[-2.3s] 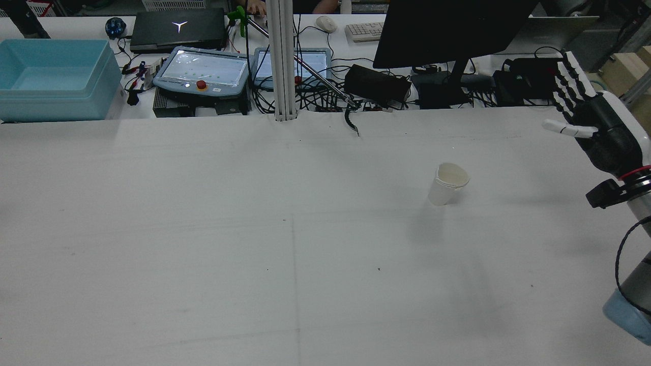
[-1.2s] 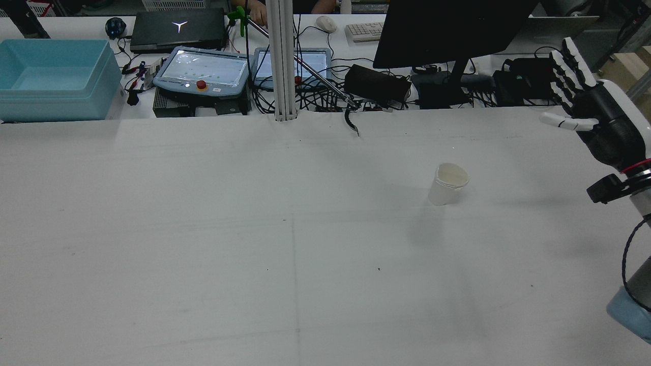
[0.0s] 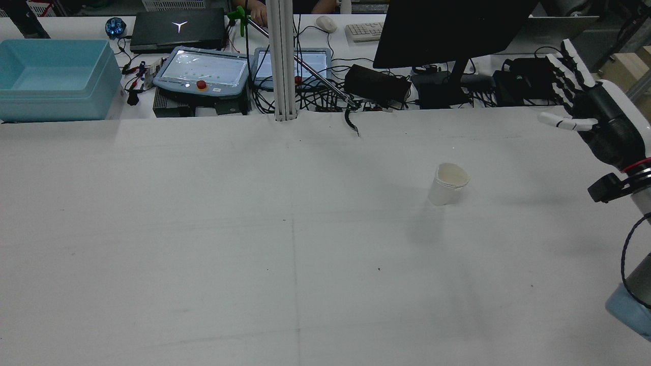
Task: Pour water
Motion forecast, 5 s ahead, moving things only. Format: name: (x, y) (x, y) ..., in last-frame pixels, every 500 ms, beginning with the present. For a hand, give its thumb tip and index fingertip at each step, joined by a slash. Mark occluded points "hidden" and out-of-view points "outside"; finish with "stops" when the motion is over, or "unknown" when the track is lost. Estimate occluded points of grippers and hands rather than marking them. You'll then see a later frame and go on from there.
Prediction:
right robot hand: (539, 116)/(566, 41) (539, 113)/(567, 36) (538, 115)/(564, 38) (538, 117)/(563, 41) (539, 119)/(562, 42) (540, 120)/(562, 43) (538, 119)/(561, 41) (537, 117)/(558, 42) (537, 116)/(555, 43) stops

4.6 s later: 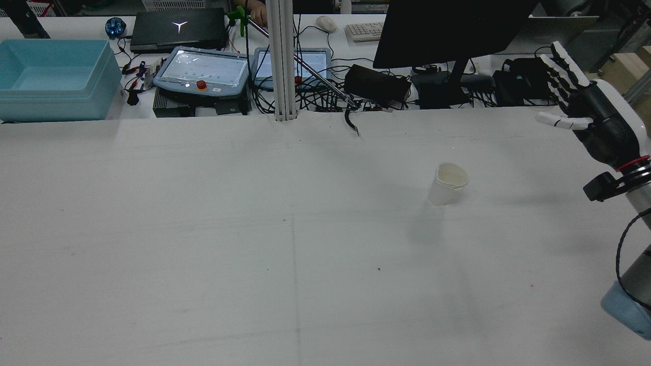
right robot hand: (536, 116)/(554, 43) (533, 114)/(552, 40) (522, 121)/(534, 52) (489, 148)/(497, 84) (459, 179)/(465, 120) (450, 188)/(455, 133) (453, 184)/(457, 130) (449, 183)/(459, 128) (446, 183)/(460, 126) (443, 188)/(457, 132) (440, 194)/(452, 140)

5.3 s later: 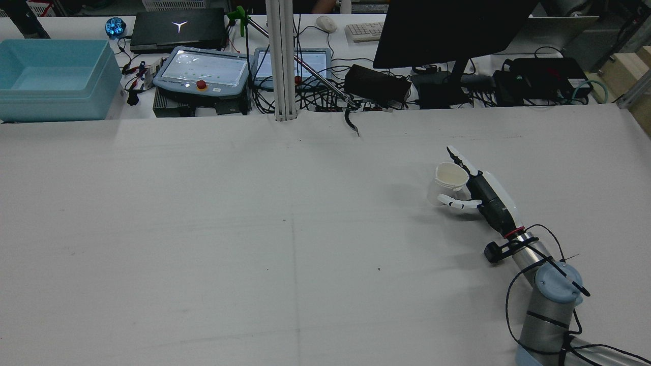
white paper cup: (448, 183) (446, 183) (444, 182) (451, 183) (462, 170) (467, 150) (466, 135) (464, 126) (459, 126) (444, 136) (407, 166)
beige cup: hidden hidden hidden hidden hidden hidden hidden (113, 205) (208, 223) (275, 236) (281, 241)
right robot hand: (438, 197)/(449, 146) (436, 201)/(443, 153) (435, 197)/(434, 157) (441, 197)/(433, 162) (449, 185)/(438, 148) (451, 166)/(440, 122) (449, 153)/(436, 104) (445, 145)/(432, 94) (441, 145)/(427, 92) (430, 155)/(412, 100) (405, 186)/(372, 129)
left robot hand: outside outside outside outside outside outside outside (133, 228)/(141, 199) (224, 248)/(234, 218) (288, 263)/(299, 233) (293, 268)/(304, 237)

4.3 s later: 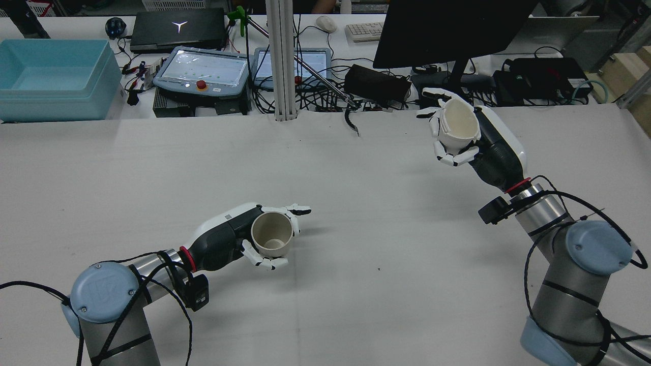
white paper cup: (456, 126) (419, 156) (382, 187) (346, 217) (350, 192) (397, 141) (431, 140) (461, 150) (468, 148) (468, 143) (469, 140)
beige cup: (273, 235) (279, 240) (286, 245) (293, 250) (285, 237) (226, 200) (132, 200) (33, 209) hidden hidden (13, 239)
right robot hand: (437, 145)/(424, 90) (413, 176)/(384, 119) (388, 207)/(345, 148) (363, 237)/(305, 177) (363, 216)/(309, 148) (393, 166)/(369, 98) (423, 161)/(406, 109) (451, 167)/(436, 133) (458, 166)/(443, 135) (458, 161)/(441, 129) (458, 158)/(441, 126)
left robot hand: (286, 261)/(297, 232) (292, 266)/(303, 236) (297, 271)/(308, 240) (303, 276)/(314, 244) (297, 263)/(307, 234) (242, 225)/(250, 198) (150, 223)/(155, 195) (53, 229)/(57, 200) outside outside outside

